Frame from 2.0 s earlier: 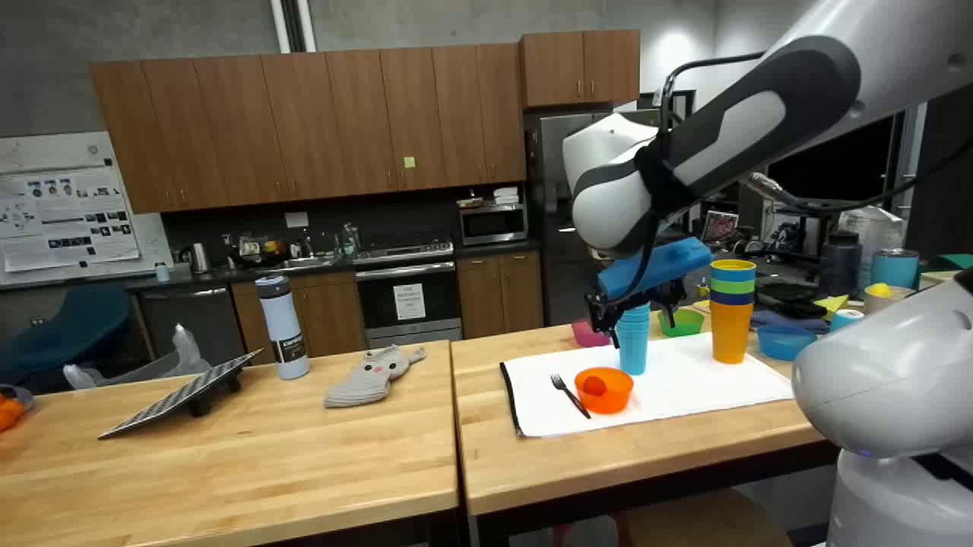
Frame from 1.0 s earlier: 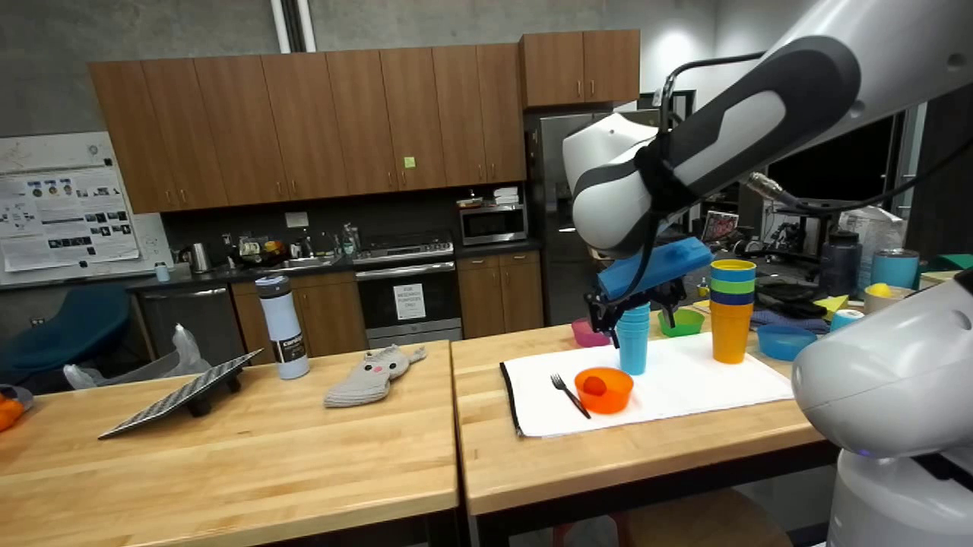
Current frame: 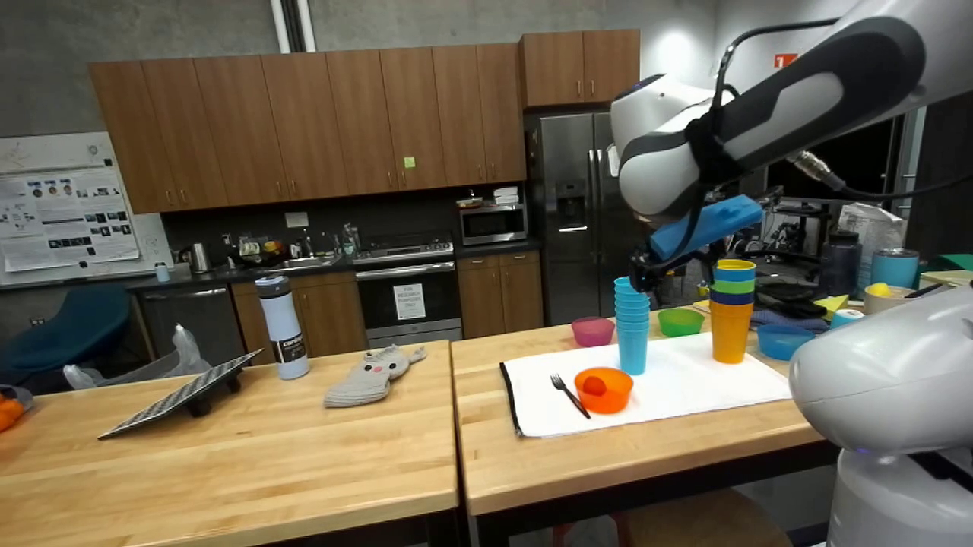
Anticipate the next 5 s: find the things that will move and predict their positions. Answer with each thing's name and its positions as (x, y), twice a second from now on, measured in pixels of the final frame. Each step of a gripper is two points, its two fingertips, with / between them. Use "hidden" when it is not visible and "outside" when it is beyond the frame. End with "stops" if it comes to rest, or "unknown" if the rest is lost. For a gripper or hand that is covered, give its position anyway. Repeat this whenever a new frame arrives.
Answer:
gripper: (704, 288)/(656, 309) (783, 237)/(739, 257) (837, 257)/(798, 268) (832, 256)/(794, 267) (811, 228)/(781, 242) (790, 229)/(772, 240) (790, 227)/(777, 236) (791, 226)/(777, 234) (785, 233)/(771, 242) (765, 232)/(754, 241) (756, 229)/(745, 237)

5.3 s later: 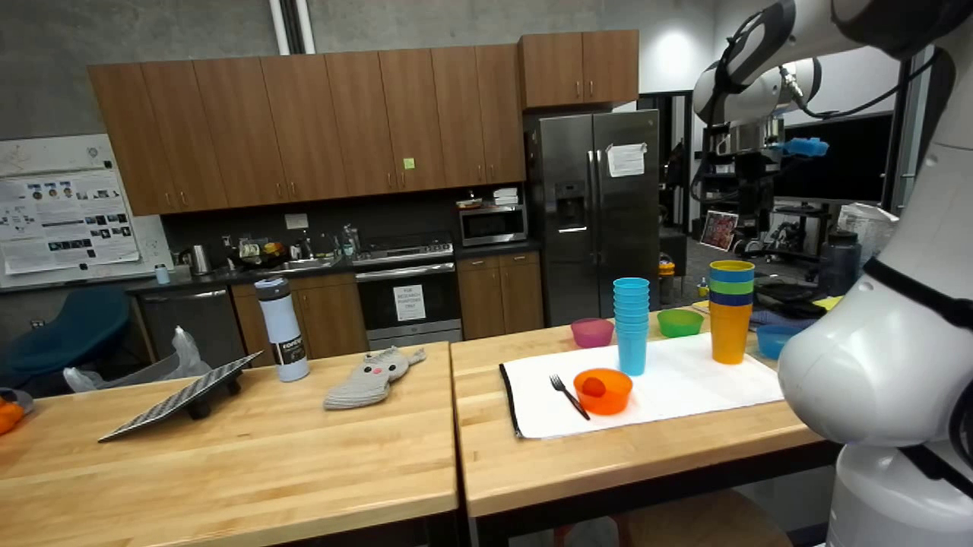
gripper: (763, 234)/(752, 241) (769, 242)/(758, 248) (757, 247)/(747, 258) (747, 249)/(738, 261) (745, 262)/(733, 273) (742, 268)/(729, 280) (737, 273)/(727, 282) (733, 279)/(730, 281) (731, 279)/(730, 280) stops

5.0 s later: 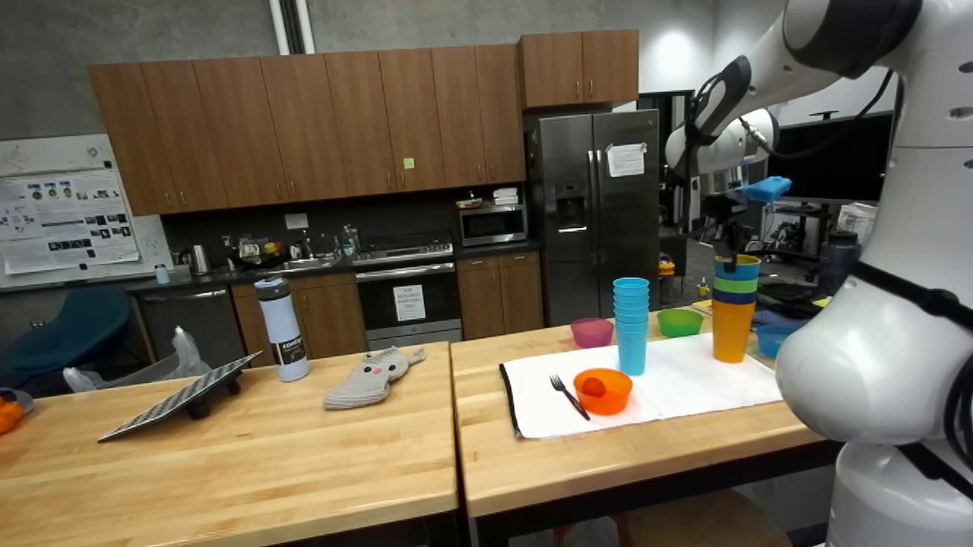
blue cup: (734, 293) (734, 274) (733, 255) (731, 239) (727, 229) (724, 223) (720, 238) (721, 266) (720, 285) (713, 297) (706, 304)
yellow cup: (736, 287) (735, 268) (735, 248) (733, 232) (728, 223) (725, 217) (721, 232) (721, 259) (720, 279) (713, 291) (706, 298)
gripper: (732, 273)/(731, 273) (732, 262)/(731, 263) (732, 239)/(731, 240) (732, 218)/(731, 219) (727, 208)/(726, 209) (727, 196)/(727, 196) (723, 209)/(722, 209) (721, 239)/(721, 239) (721, 261)/(721, 261) (713, 277)/(713, 278) (707, 285)/(708, 286)

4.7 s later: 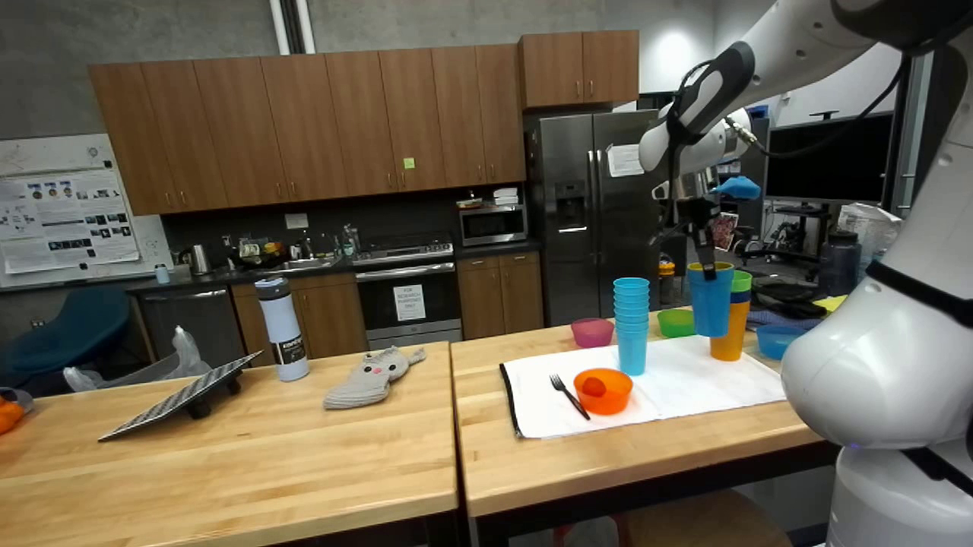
blue cup: (710, 301) (703, 306) (693, 310) (687, 319) (683, 328) (683, 339) stops
yellow cup: (710, 295) (703, 300) (693, 304) (687, 313) (683, 322) (683, 333) stops
gripper: (711, 281)/(711, 282) (705, 286)/(705, 288) (694, 293)/(694, 295) (688, 303)/(688, 304) (684, 307)/(685, 310) (684, 305)/(685, 311) (684, 305)/(685, 311) (685, 304)/(686, 312) (700, 286)/(701, 302) (707, 269)/(708, 285) (736, 252)/(737, 267)

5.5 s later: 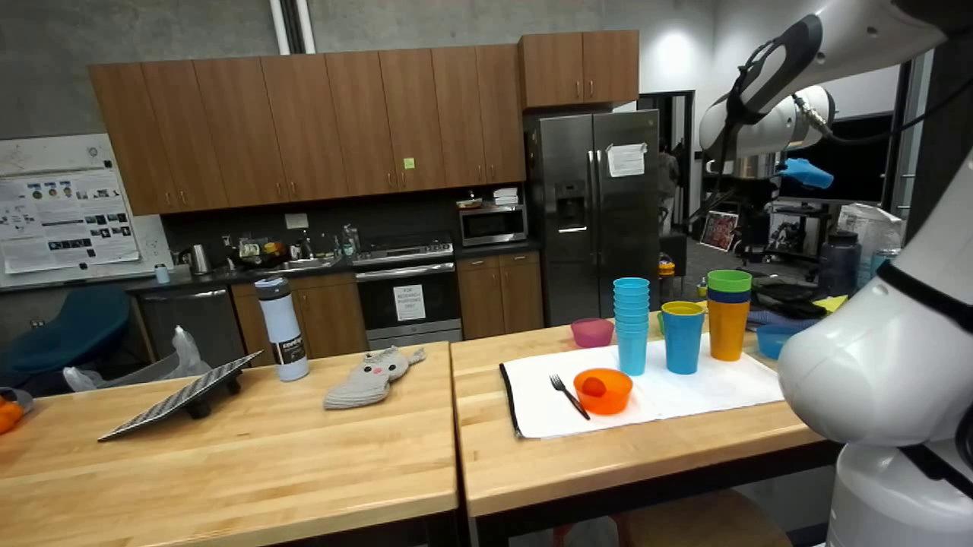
gripper: (747, 249)/(755, 265) (744, 259)/(761, 273) (746, 277)/(763, 292) (738, 278)/(755, 293) (727, 271)/(744, 286) (723, 284)/(739, 296) (733, 293)/(746, 303) (739, 302)/(743, 306) stops

